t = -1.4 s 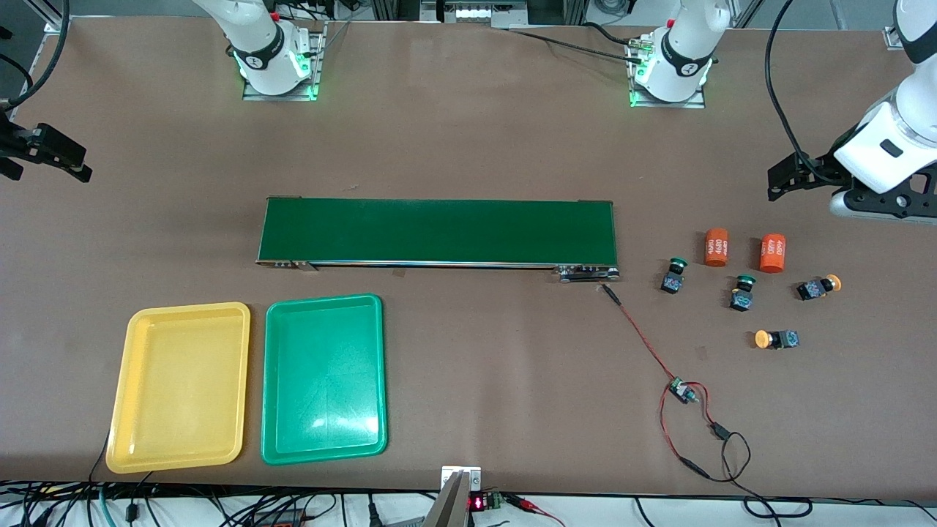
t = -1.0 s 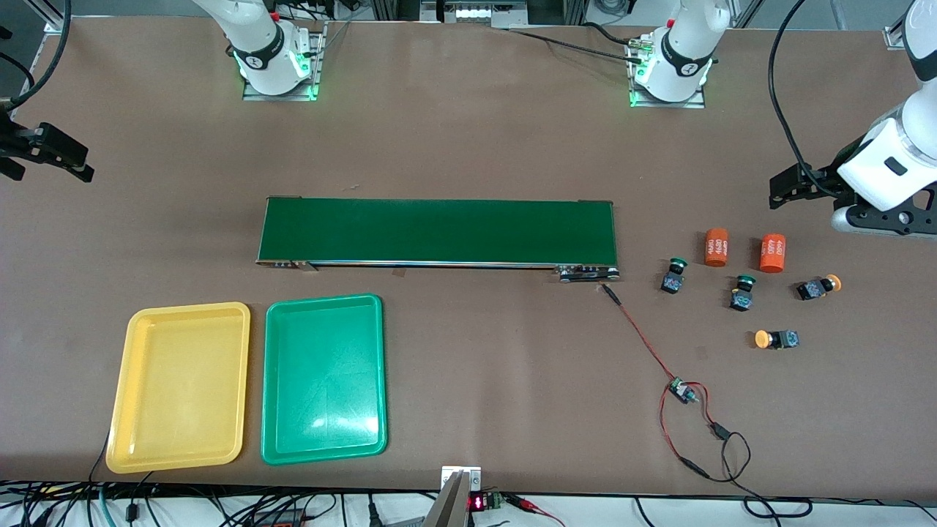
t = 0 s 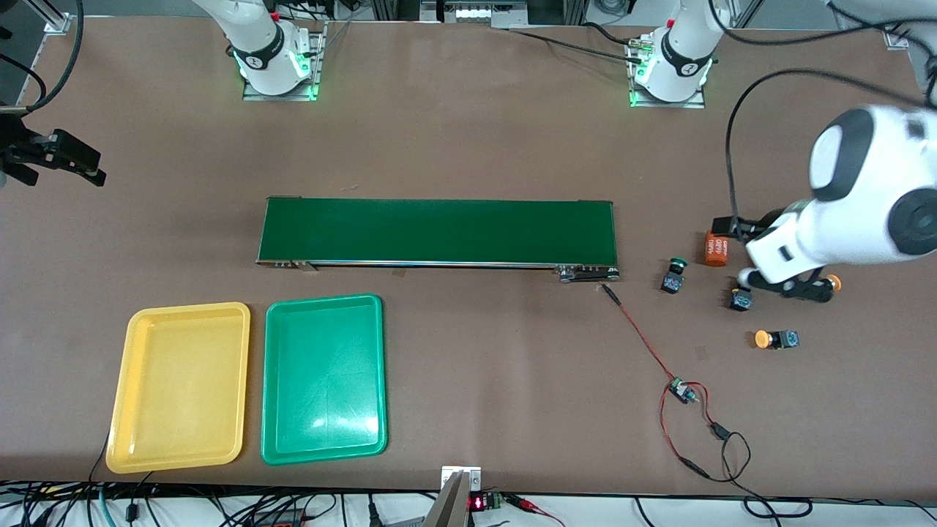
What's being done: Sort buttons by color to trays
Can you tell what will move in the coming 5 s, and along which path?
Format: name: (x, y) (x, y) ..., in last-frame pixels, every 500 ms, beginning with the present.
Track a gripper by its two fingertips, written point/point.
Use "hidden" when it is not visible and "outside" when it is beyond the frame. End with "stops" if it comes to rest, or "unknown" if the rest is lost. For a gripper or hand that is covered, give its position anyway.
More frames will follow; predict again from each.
green push button: (674, 275) (674, 275) (674, 275) (674, 272) (632, 248) (589, 224) (574, 227) (565, 228) (556, 228) (545, 228) (535, 228)
robot's left gripper: (717, 231)/(765, 241) (672, 264)/(711, 278) (653, 275)/(687, 288) (662, 277)/(677, 283) (638, 251)/(656, 257) (583, 234)/(600, 237) (564, 235)/(592, 238) (589, 238)/(634, 241) (671, 257)/(716, 252) (700, 244)/(742, 245) (697, 246)/(736, 252)
robot's right gripper: (37, 180)/(100, 181) (39, 181)/(101, 182) (34, 178)/(98, 179) (67, 193)/(129, 191) (58, 195)/(119, 194) stops

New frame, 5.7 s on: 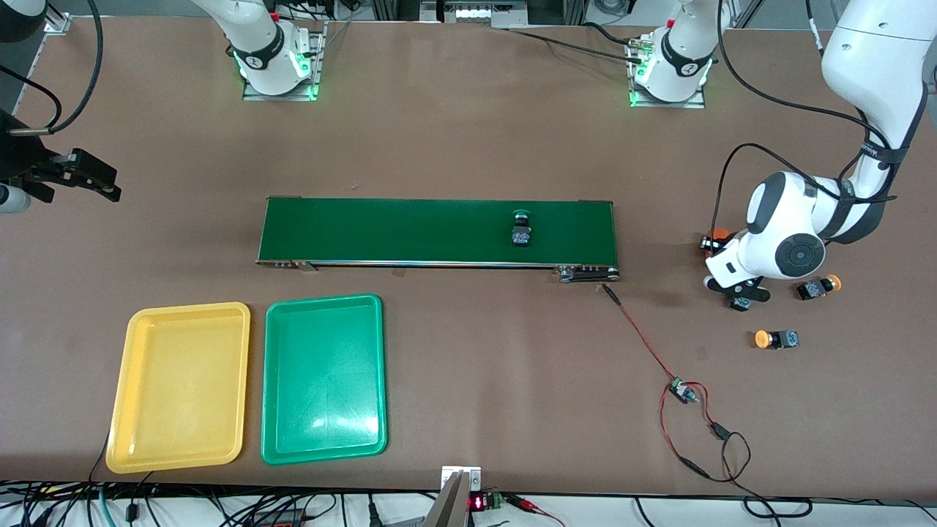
green push button: (521, 228) (511, 228) (501, 227) (490, 227) (480, 227) (470, 227) (460, 227) (450, 227) (440, 227) (431, 227) (421, 227)
green push button: (742, 293) (742, 293) (742, 293) (742, 293) hidden hidden hidden (742, 293) (742, 290) (718, 270) (663, 242)
orange cylinder: (717, 246) (671, 241) (625, 235) (579, 230) (569, 228) (559, 226) (549, 224) (540, 225) (530, 225) (520, 225) (511, 225)
robot's left gripper: (707, 246)/(726, 250) (673, 241)/(693, 251) (609, 224)/(622, 241) (584, 221)/(591, 241) (575, 215)/(588, 253) (634, 236)/(663, 269) (718, 266)/(757, 291) (732, 286)/(772, 304) (726, 293)/(753, 305) (720, 279)/(735, 287) (648, 245)/(665, 250)
robot's right gripper: (54, 197)/(115, 197) (54, 197)/(115, 197) (56, 198)/(118, 198) (57, 199)/(118, 199) (68, 204)/(128, 203) (80, 209)/(138, 208) (98, 207)/(153, 205) (154, 214)/(204, 208) (245, 211)/(294, 208) (341, 215)/(387, 218) (384, 217)/(425, 223)

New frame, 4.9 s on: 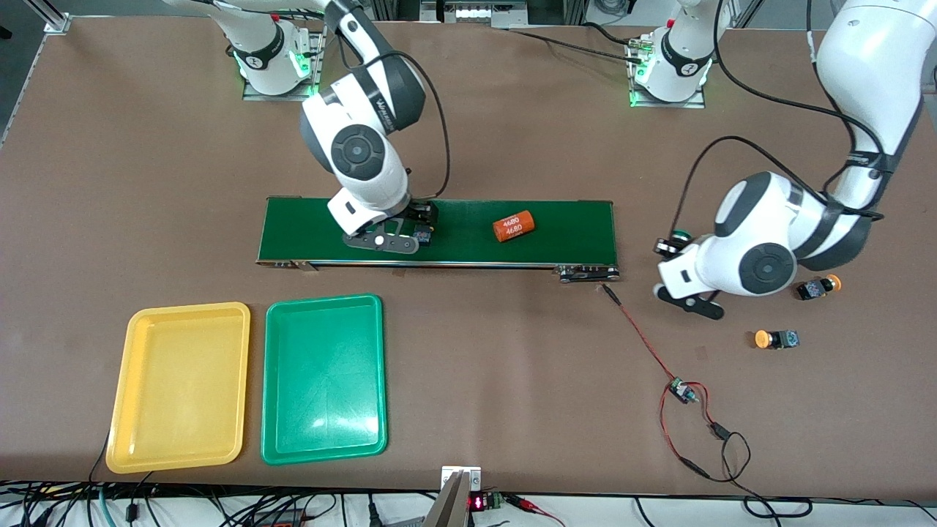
green push button: (423, 227) (414, 228) hidden hidden hidden (307, 302) hidden hidden hidden (297, 346) (297, 346)
green push button: (678, 246) (615, 228) (563, 225) (556, 225) (547, 225) (537, 225) (527, 225) (517, 225) (508, 225) (498, 225) (490, 225)
orange cylinder: (512, 225) (504, 225) (494, 225) (486, 225) (476, 227) (467, 227) (457, 227) (447, 227) (437, 227) (428, 227) (419, 227)
yellow push button: (776, 340) (776, 340) (776, 340) (776, 340) (776, 340) (776, 340) (776, 340) (776, 340) (776, 340) (770, 334) (742, 305)
robot's left gripper: (664, 251)/(681, 257) (601, 232)/(618, 235) (555, 225)/(577, 227) (576, 233)/(618, 234) (652, 265)/(697, 265) (715, 285)/(759, 307) (776, 313)/(805, 351) (782, 323)/(793, 363) (784, 326)/(791, 355) (778, 330)/(782, 347) (747, 289)/(756, 305)
robot's right gripper: (379, 216)/(421, 222) (383, 225)/(423, 231) (384, 231)/(412, 236) (390, 234)/(407, 237) (378, 259)/(396, 263) (311, 302)/(330, 305) (300, 333)/(319, 334) (283, 353)/(302, 351) (280, 353)/(303, 349) (276, 346)/(317, 340) (305, 315)/(348, 313)

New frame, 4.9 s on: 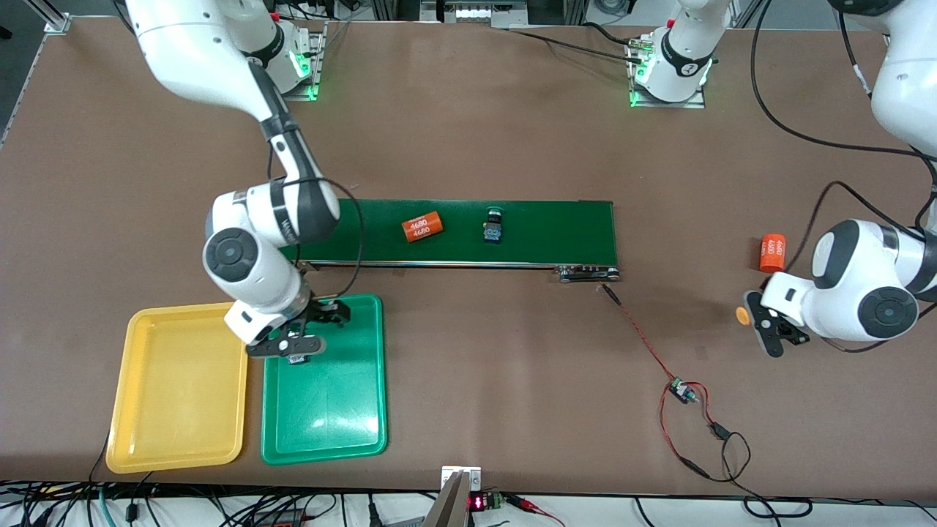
green push button: (492, 225) (482, 225) (472, 226) (462, 226) (452, 227) hidden hidden hidden hidden hidden (341, 353)
orange cylinder: (422, 227) (412, 227) (402, 226) (392, 226) (383, 225) (373, 225) (363, 225) hidden hidden hidden (322, 225)
yellow push button: (756, 312) (697, 281) hidden hidden hidden (543, 231) (534, 231) (524, 231) (514, 231) (505, 230) (496, 230)
robot's left gripper: (760, 299)/(767, 316) (695, 261)/(709, 273) (609, 230)/(627, 234) (562, 225)/(579, 225) (548, 222)/(578, 222) (597, 235)/(640, 234) (687, 259)/(732, 257) (727, 265)/(772, 265) (747, 248)/(790, 249) (754, 252)/(794, 257) (761, 251)/(782, 255)
robot's right gripper: (295, 325)/(338, 323) (359, 275)/(403, 277) (404, 244)/(446, 247) (421, 229)/(462, 232) (420, 230)/(460, 233) (417, 233)/(456, 234) (431, 234)/(448, 234) (402, 263)/(420, 265) (334, 316)/(353, 318) (330, 351)/(347, 350) (320, 361)/(353, 359)

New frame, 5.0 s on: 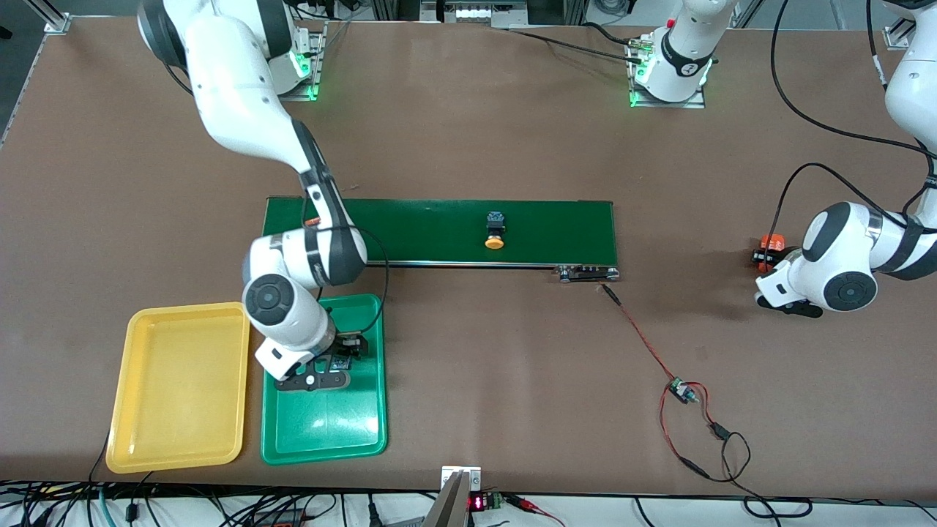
orange cylinder: (322, 225) (314, 225) (306, 225) (297, 225) hidden (278, 227) (271, 230) (264, 234) (248, 234) (219, 259) (218, 256)
orange cylinder: (772, 252) (753, 263) (663, 239) (586, 224) hidden hidden hidden (554, 224) (544, 224) (536, 224) (528, 225)
yellow push button: (495, 230) (485, 230) (475, 230) (467, 230) (458, 230) (449, 230) (439, 230) (431, 230) (422, 230) hidden hidden
robot's left gripper: (761, 252)/(782, 255) (744, 264)/(766, 270) (652, 238)/(674, 244) (577, 226)/(598, 230) (571, 220)/(589, 232) (565, 216)/(576, 233) (576, 220)/(601, 252) (643, 244)/(679, 273) (733, 272)/(778, 291) (800, 282)/(843, 303) (811, 283)/(839, 315)
robot's right gripper: (317, 358)/(353, 356) (260, 310)/(310, 310) (283, 273)/(331, 284) (287, 272)/(335, 284) (297, 268)/(345, 276) (348, 239)/(394, 241) (368, 226)/(412, 226) (388, 225)/(429, 228) (393, 222)/(433, 225) (397, 223)/(427, 225) (405, 225)/(422, 226)

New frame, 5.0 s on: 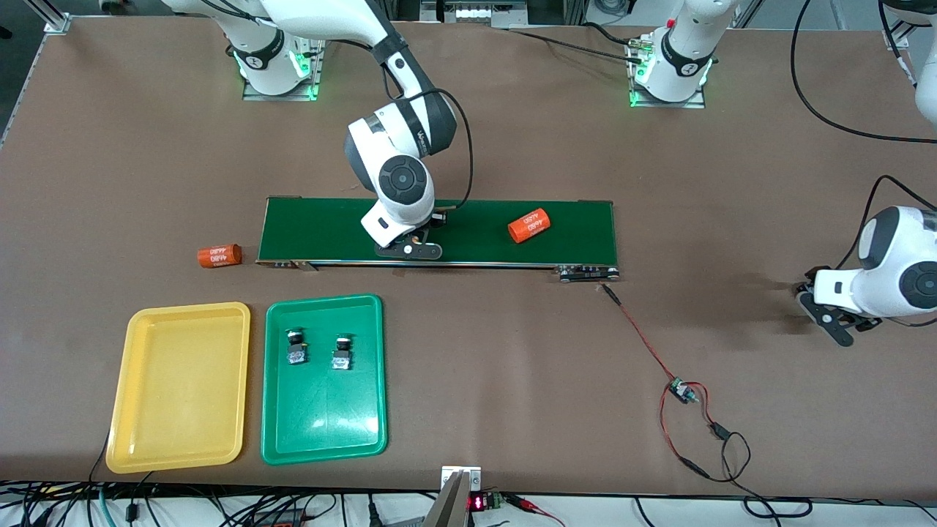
orange cylinder: (529, 225) (519, 225) (509, 225) (499, 225) (490, 225) (480, 225) (471, 225) (462, 225) (452, 225) (442, 225) (433, 225)
yellow push button: hidden hidden (299, 307) (269, 320) (238, 333) (209, 346) (211, 347) stops
yellow push button: hidden hidden hidden hidden hidden (594, 216) (570, 224) (562, 228) (556, 230) (546, 230) (537, 230)
robot's left gripper: (812, 285)/(842, 316) (796, 271)/(819, 302) (803, 286)/(813, 300) (772, 272)/(786, 286) (677, 246)/(693, 255) (585, 229)/(603, 233) (561, 233)/(578, 236) (554, 246)/(594, 250) (583, 256)/(630, 258) (650, 258)/(700, 270) (730, 250)/(787, 262)
robot's right gripper: (405, 225)/(421, 226) (390, 252)/(408, 254) (294, 299)/(312, 300) (238, 324)/(256, 320) (210, 330)/(226, 322) (200, 345)/(211, 331) (200, 350)/(210, 335) (190, 360)/(215, 325) (167, 339)/(203, 311) (230, 304)/(273, 285) (347, 251)/(392, 244)

